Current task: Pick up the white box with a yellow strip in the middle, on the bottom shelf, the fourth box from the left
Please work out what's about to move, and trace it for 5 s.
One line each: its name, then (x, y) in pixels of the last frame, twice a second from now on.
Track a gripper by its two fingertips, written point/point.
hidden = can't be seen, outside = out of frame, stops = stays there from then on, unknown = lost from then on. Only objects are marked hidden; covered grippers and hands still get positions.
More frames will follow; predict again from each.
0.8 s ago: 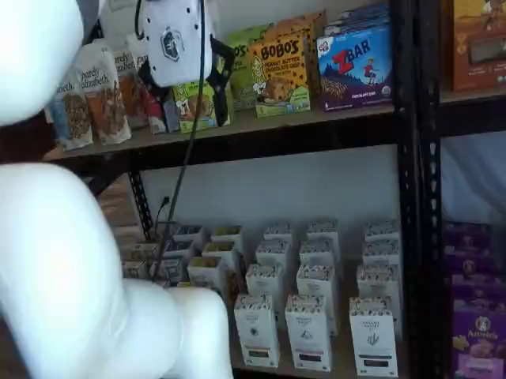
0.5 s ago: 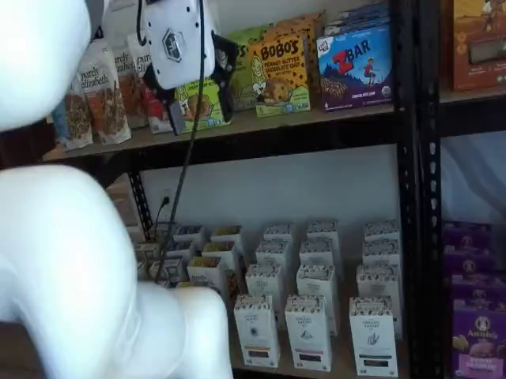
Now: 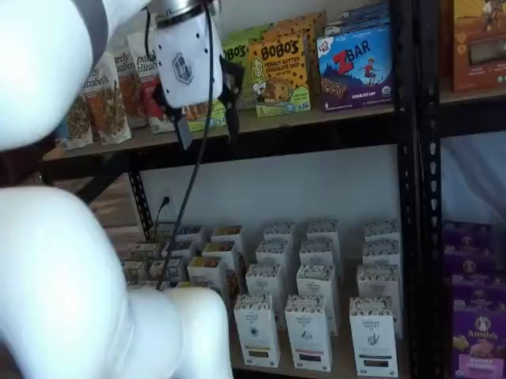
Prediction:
gripper: (189, 139)/(234, 131) (201, 166)/(243, 158) (203, 194)/(243, 189) (209, 218)/(247, 213) (216, 245)/(251, 242) (221, 261)/(255, 260) (226, 268)/(258, 267) (228, 273)/(259, 271) (227, 278)/(258, 277) (235, 283)/(265, 282) (243, 282)/(271, 281)

